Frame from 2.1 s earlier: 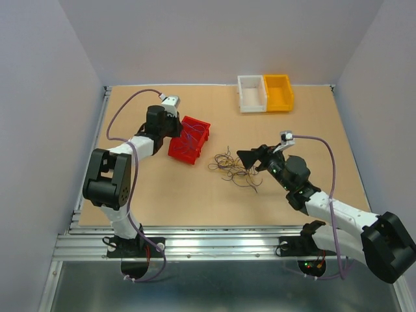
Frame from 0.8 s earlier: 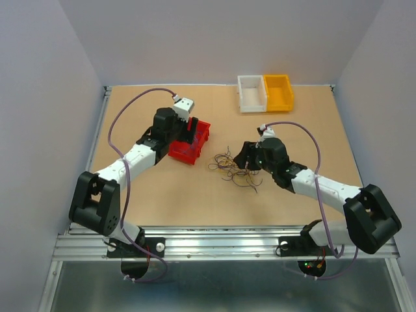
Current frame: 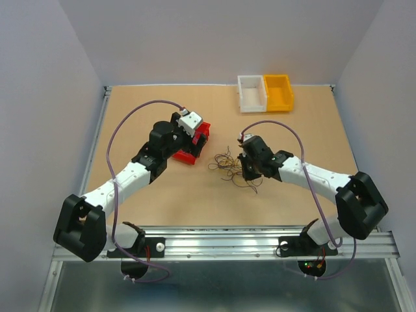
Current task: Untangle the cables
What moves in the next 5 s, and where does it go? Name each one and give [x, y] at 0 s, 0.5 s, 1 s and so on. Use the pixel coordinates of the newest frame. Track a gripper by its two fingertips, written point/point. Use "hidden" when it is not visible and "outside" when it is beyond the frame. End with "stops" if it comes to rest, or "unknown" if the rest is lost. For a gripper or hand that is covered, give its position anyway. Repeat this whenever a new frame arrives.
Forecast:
tangled bundle of purple and yellow cables: [235, 169] [234, 165] [236, 167] [239, 170] [241, 172] [242, 176] [242, 179] stops
thin yellow cable: [237, 169] [237, 156] [240, 151] [243, 145] [246, 140] [252, 118] [259, 96] hidden hidden hidden hidden
robot's left gripper: [189, 127]/[206, 141] [190, 117]/[208, 130] [217, 113]/[228, 132] [226, 122]/[235, 142] [236, 125]/[246, 143] [238, 132]/[251, 147] [230, 131]/[245, 144] [203, 109]/[220, 118] stops
robot's right gripper: [244, 175]/[244, 175] [241, 145]/[241, 145] [247, 128]/[247, 128] [242, 131]/[242, 131] [234, 135]/[234, 135] [254, 86]/[254, 86] [283, 46]/[283, 46] [264, 65]/[264, 65] [266, 87]/[266, 87] [265, 74]/[265, 74] [262, 47]/[262, 47]

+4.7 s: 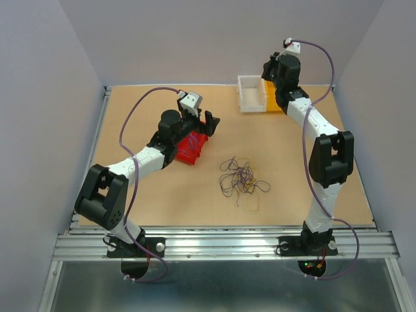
tangled bundle of purple and yellow cables: [242, 180] [242, 180] [242, 180] [242, 180] [242, 180] [242, 180] [242, 180] [242, 180] [240, 178] [230, 151] [224, 147]
thin dark purple cable: [238, 177] [238, 177] [238, 177] [238, 177] [238, 177] [238, 177] [238, 177] [238, 177] [235, 172] [231, 137] [229, 124]
robot's left gripper: [202, 110]/[219, 118] [200, 109]/[217, 117] [198, 107]/[216, 116] [197, 107]/[215, 115] [197, 107]/[215, 115] [200, 107]/[217, 117] [222, 134]/[231, 152] [220, 151]/[224, 165] [222, 164]/[222, 164] [231, 114]/[231, 114] [239, 69]/[239, 69]
robot's right gripper: [266, 64]/[266, 64] [255, 57]/[255, 57] [250, 79]/[250, 79] [247, 94]/[247, 94] [248, 93]/[253, 95] [248, 92]/[263, 98] [250, 126]/[268, 127] [258, 138]/[277, 138] [250, 144]/[268, 142] [229, 158]/[237, 147] [222, 158]/[229, 149]

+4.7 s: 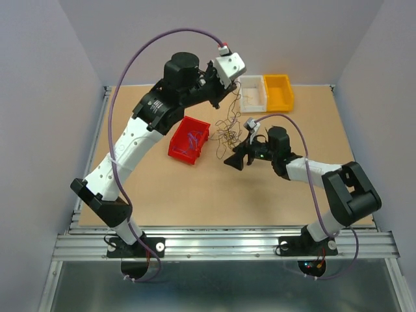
tangled bundle of purple and yellow cables: [228, 134] [220, 159] [212, 184] [239, 163] [234, 160] [232, 166] [234, 169] stops
thin dark purple cable: [231, 118] [227, 130] [222, 142] [241, 134] [207, 100] [170, 112] [180, 141] [216, 149] [220, 149] [224, 148] [225, 148]
robot's left gripper: [237, 86]/[237, 86] [227, 57]/[227, 57] [233, 84]/[233, 84] [240, 96]/[240, 96] [226, 35]/[226, 35] [82, 22]/[82, 22] [215, 96]/[215, 96] [223, 120]/[223, 120] [215, 102]/[215, 102] [221, 114]/[221, 114] [228, 125]/[228, 125]
robot's right gripper: [224, 161]/[231, 151] [224, 156]/[231, 146] [243, 157]/[253, 137] [237, 152]/[247, 134] [221, 154]/[223, 150] [224, 160]/[226, 156] [228, 169]/[234, 149] [222, 155]/[224, 150] [223, 163]/[223, 163] [232, 155]/[232, 155] [225, 146]/[225, 146]

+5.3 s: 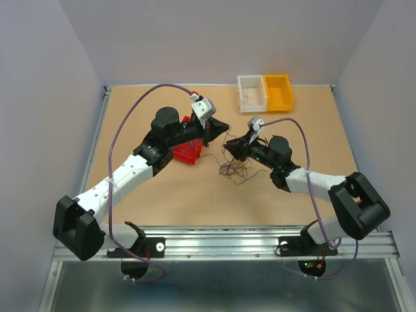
thin dark purple cable: [224, 150] [224, 150] [222, 146] [222, 148] [222, 149] [222, 148] [222, 147] [222, 147] [220, 146] [222, 144] [229, 143]
robot's left gripper: [229, 126]/[229, 126] [228, 125]/[228, 125] [222, 118]/[222, 118] [226, 123]/[226, 123] [222, 122]/[222, 122] [223, 123]/[223, 123] [222, 122]/[222, 122] [222, 122]/[222, 122] [223, 124]/[223, 124] [210, 113]/[210, 113] [215, 120]/[215, 120]
robot's right gripper: [223, 144]/[225, 142] [222, 144]/[228, 139] [223, 140]/[229, 135] [219, 146]/[231, 135] [216, 151]/[226, 140] [230, 146]/[245, 132] [226, 160]/[238, 144] [220, 154]/[234, 140] [212, 144]/[226, 133] [214, 143]/[214, 143] [229, 157]/[229, 157]

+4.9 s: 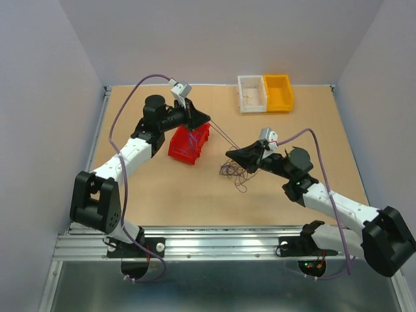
tangled bundle of purple and yellow cables: [236, 171] [236, 169] [237, 167] [237, 167] [237, 167] [237, 167] [237, 166] [240, 162] [242, 158] stops
thin dark purple cable: [228, 144] [235, 137] [236, 129] [226, 129] [219, 149] [229, 147] [241, 112] [258, 87] [278, 72] [283, 83] [274, 104]
robot's left gripper: [208, 116]/[208, 116] [228, 124]/[228, 124] [233, 127]/[233, 127] [227, 122]/[227, 122] [217, 120]/[217, 120] [218, 121]/[219, 122] [205, 110]/[214, 116] [205, 110]/[215, 117] [207, 111]/[217, 118] [220, 127]/[229, 134] [219, 124]/[228, 132]
robot's right gripper: [224, 155]/[224, 155] [238, 142]/[238, 142] [244, 97]/[244, 97] [241, 94]/[241, 94] [219, 137]/[219, 137] [218, 135]/[218, 135] [264, 70]/[264, 70] [286, 39]/[286, 39] [307, 44]/[307, 44] [298, 46]/[298, 46] [281, 89]/[281, 89]

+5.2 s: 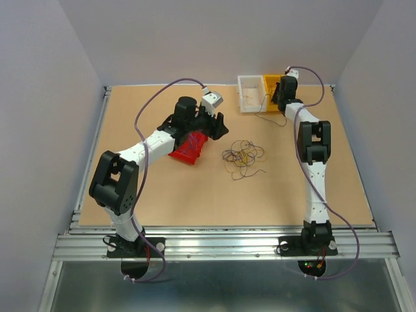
thin yellow cable: [250, 99] [248, 103] [248, 112] [254, 120] stops
thin dark purple cable: [272, 110] [270, 118] [270, 132] [276, 140] [282, 139] [282, 139] [281, 138] [280, 137] hidden hidden hidden
white bin: [252, 94] [250, 98] [250, 108] [256, 117] stops
yellow bin: [279, 93] [276, 102] [276, 117] [282, 128] [283, 128] stops
robot's right gripper: [278, 96]/[278, 96] [272, 109]/[272, 109] [276, 128]/[276, 128] [283, 133]/[283, 133] [285, 125]/[287, 125] [284, 109]/[298, 114] [291, 118]/[301, 122] [277, 117]/[290, 121] [265, 140]/[275, 142] [262, 144]/[269, 145] [270, 139]/[270, 139]

